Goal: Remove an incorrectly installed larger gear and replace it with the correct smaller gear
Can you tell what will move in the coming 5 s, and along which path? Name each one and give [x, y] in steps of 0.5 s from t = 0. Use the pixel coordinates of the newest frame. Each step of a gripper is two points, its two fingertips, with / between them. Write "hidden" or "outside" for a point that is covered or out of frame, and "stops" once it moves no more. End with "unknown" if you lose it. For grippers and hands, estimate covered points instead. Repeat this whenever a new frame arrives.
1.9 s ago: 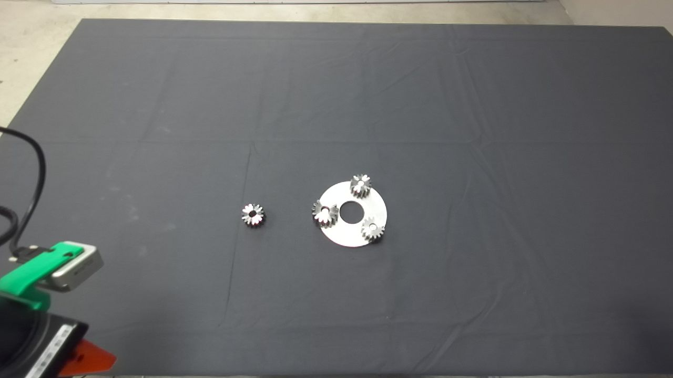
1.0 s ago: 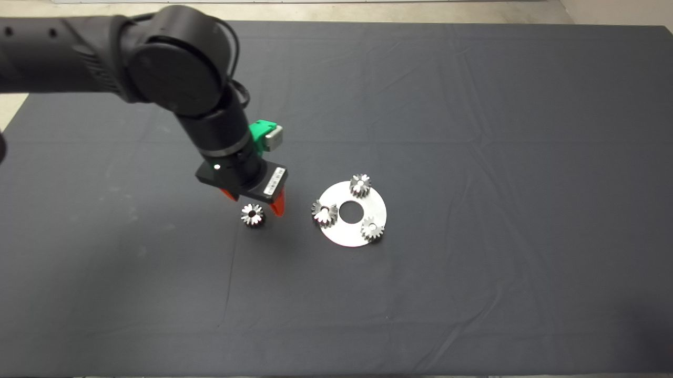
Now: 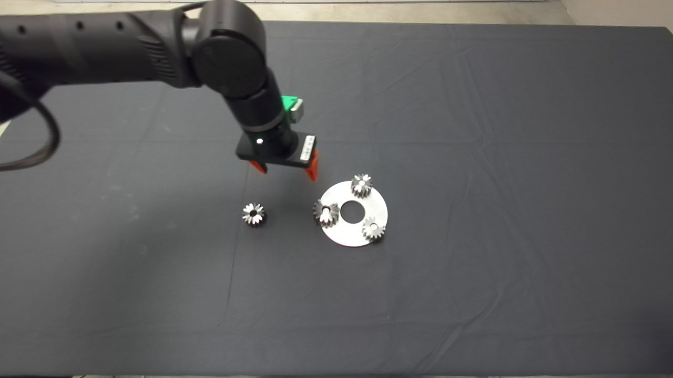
robot's left gripper: [266, 176]/[306, 180] [290, 183]/[331, 187] [295, 206]/[334, 211] [307, 200]/[345, 209] [317, 197]/[355, 206] [297, 195]/[335, 203] [298, 207]/[336, 214] [299, 219]/[338, 227] [299, 216]/[338, 223] [307, 216]/[345, 224] [307, 213]/[342, 219]

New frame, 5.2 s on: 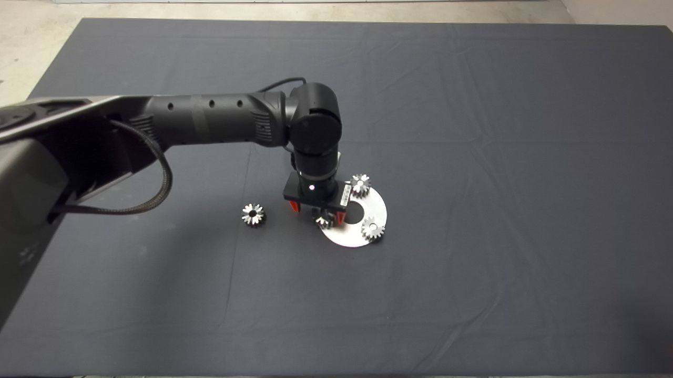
larger silver gear: [325, 213] [325, 213] [325, 213] [324, 214] [323, 214] [319, 210] [314, 195] [293, 179] [278, 161] [283, 164] [294, 175]
robot's left gripper: [305, 211]/[340, 218] [308, 219]/[340, 225] [311, 215]/[338, 222] [316, 216]/[337, 221] [314, 216]/[334, 221] [312, 215]/[331, 219] [310, 200]/[330, 205] [290, 181]/[311, 185] [262, 153]/[282, 156] [273, 179]/[292, 182] [293, 176]/[312, 181]
robot's right gripper: outside outside outside outside outside outside [670, 346]/outside [667, 344]/outside [665, 342]/outside [661, 340]/outside [657, 339]/outside

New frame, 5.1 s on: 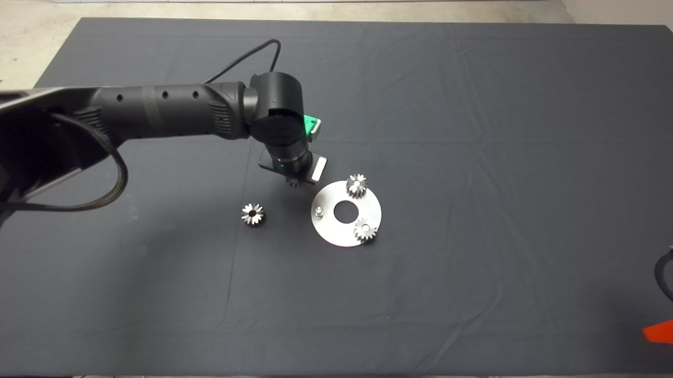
larger silver gear: [296, 176] [280, 167] [277, 161] stops
robot's left gripper: [292, 175]/[310, 181] [272, 167]/[292, 173] [265, 159]/[287, 165] [260, 149]/[287, 156] [236, 160]/[270, 168] [225, 203]/[263, 210] [233, 199]/[269, 203] [229, 200]/[265, 203] [231, 214]/[266, 216] [236, 212]/[271, 214] [239, 208]/[274, 209]
robot's right gripper: [657, 338]/outside [654, 337]/outside [654, 337]/outside [650, 335]/outside [645, 334]/outside [630, 329]/outside [620, 327]/outside [612, 326]/[667, 312] stops

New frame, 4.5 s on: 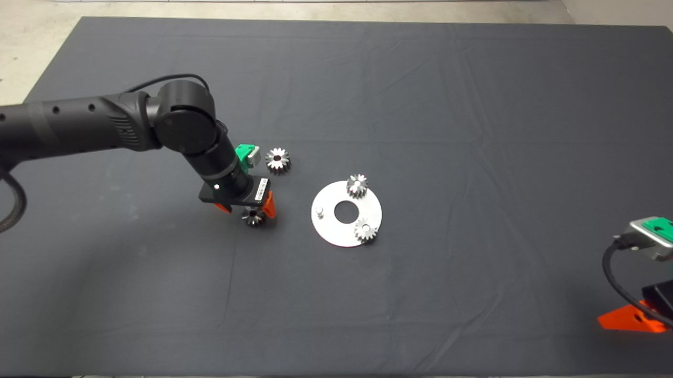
robot's left gripper: [235, 212]/[271, 214] [239, 208]/[274, 209] [235, 209]/[270, 210] [233, 213]/[268, 214] [234, 213]/[268, 214] [239, 214]/[267, 215] [242, 214]/[264, 215] [245, 214]/[263, 215] stops

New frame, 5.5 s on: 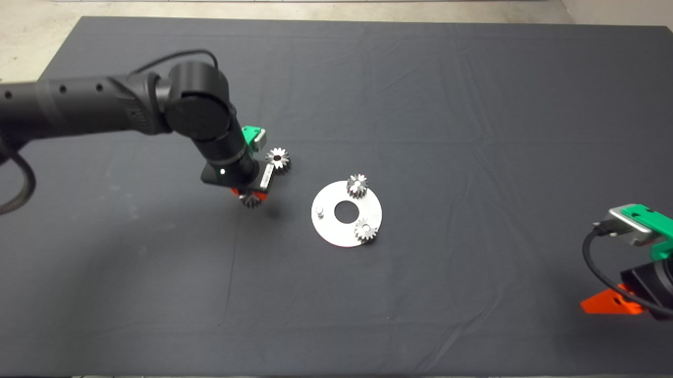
smaller silver gear: [250, 197] [278, 191] [303, 195] [314, 198] [315, 200] [317, 203] [323, 211] [325, 212] [322, 211] stops
robot's left gripper: [249, 196]/[259, 198] [276, 186]/[286, 188] [297, 201]/[308, 202] [320, 200]/[330, 201] [319, 205]/[329, 206] [314, 201]/[323, 202] [319, 208]/[328, 209] [324, 210]/[334, 211] [319, 208]/[329, 209] stops
robot's right gripper: [593, 310]/[644, 295] [583, 300]/[633, 285] [578, 289]/[628, 275] [579, 285]/[625, 267] [572, 277]/[616, 258] [570, 276]/[614, 257] [571, 265]/[616, 247] [571, 256]/[617, 237] [572, 254]/[618, 235] [571, 254]/[617, 235] [568, 249]/[614, 229]

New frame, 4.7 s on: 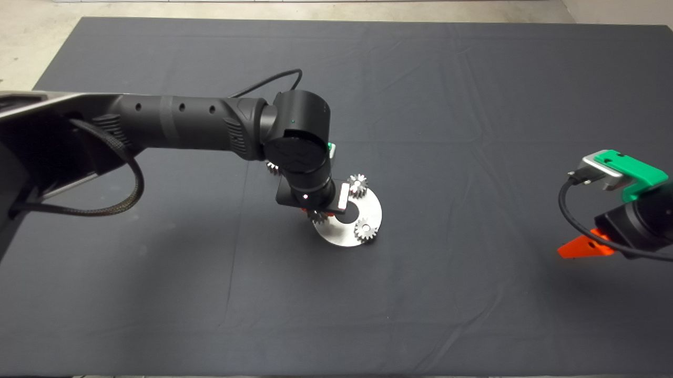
robot's left gripper: [316, 211]/[326, 212] [316, 205]/[325, 206] [316, 205]/[325, 206] [315, 206]/[327, 208] [315, 207]/[327, 209] [311, 212]/[326, 216] [305, 217]/[326, 223] [302, 214]/[328, 220] [280, 186]/[315, 196] [209, 235]/[256, 245] [189, 244]/[238, 251]
robot's right gripper: [570, 254]/[616, 235] [567, 249]/[612, 229] [565, 249]/[610, 228] [565, 249]/[610, 228] [560, 249]/[604, 227] [557, 249]/[601, 227] [554, 248]/[597, 226] [553, 248]/[597, 226] [554, 240]/[601, 220] [576, 235]/[631, 212] [571, 240]/[623, 218]

